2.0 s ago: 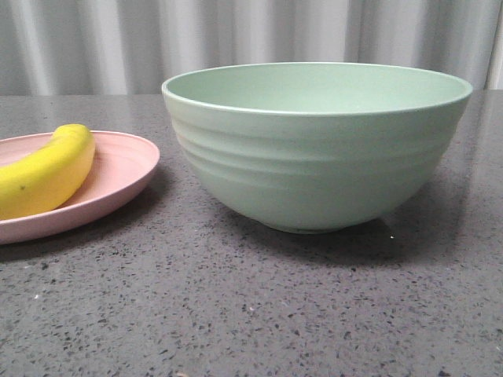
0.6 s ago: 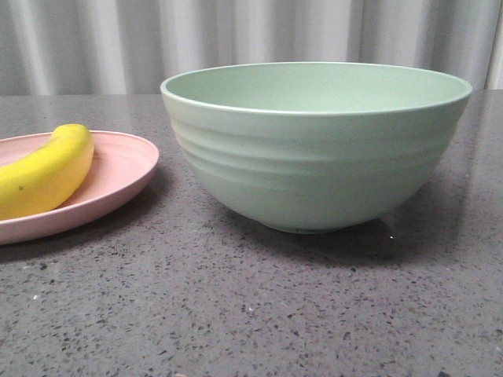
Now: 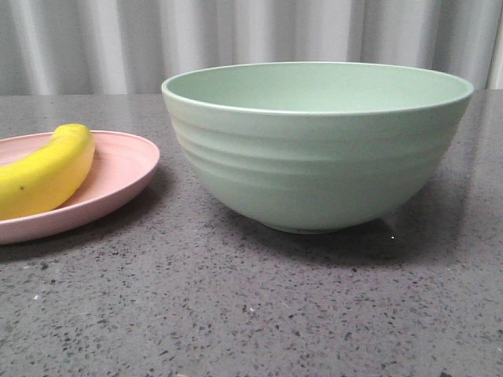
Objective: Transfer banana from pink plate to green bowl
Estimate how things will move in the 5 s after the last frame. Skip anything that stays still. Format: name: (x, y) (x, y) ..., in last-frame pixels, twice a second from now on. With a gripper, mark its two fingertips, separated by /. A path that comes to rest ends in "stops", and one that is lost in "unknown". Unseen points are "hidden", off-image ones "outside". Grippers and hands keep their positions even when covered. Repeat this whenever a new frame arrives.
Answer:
left gripper: outside outside outside outside outside outside outside outside outside (20, 175)/(0, 159) (32, 207)/(1, 184)

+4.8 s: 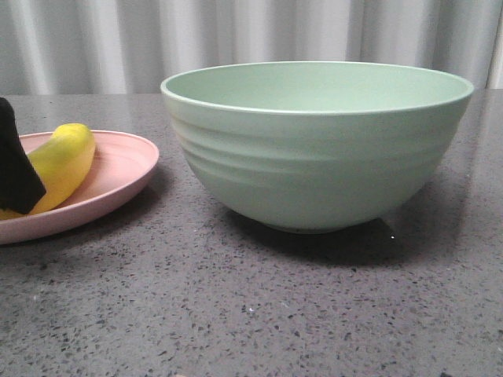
yellow banana: (35, 176) (36, 174) (63, 123) (89, 71) (114, 30) (135, 32) (155, 34) (190, 41) (274, 63) (326, 89) (320, 104)
left gripper: (33, 206)/(0, 182) (31, 209)/(2, 187) (78, 149)/(48, 131) (125, 89)/(95, 76) (168, 41)/(138, 31) (197, 39)/(166, 30) (226, 38)/(195, 29) (249, 19)/(192, 16) outside outside outside
right gripper: outside outside outside outside outside outside (273, 3)/(303, 11) outside outside (301, 24)/(354, 31) (307, 10)/(361, 17)

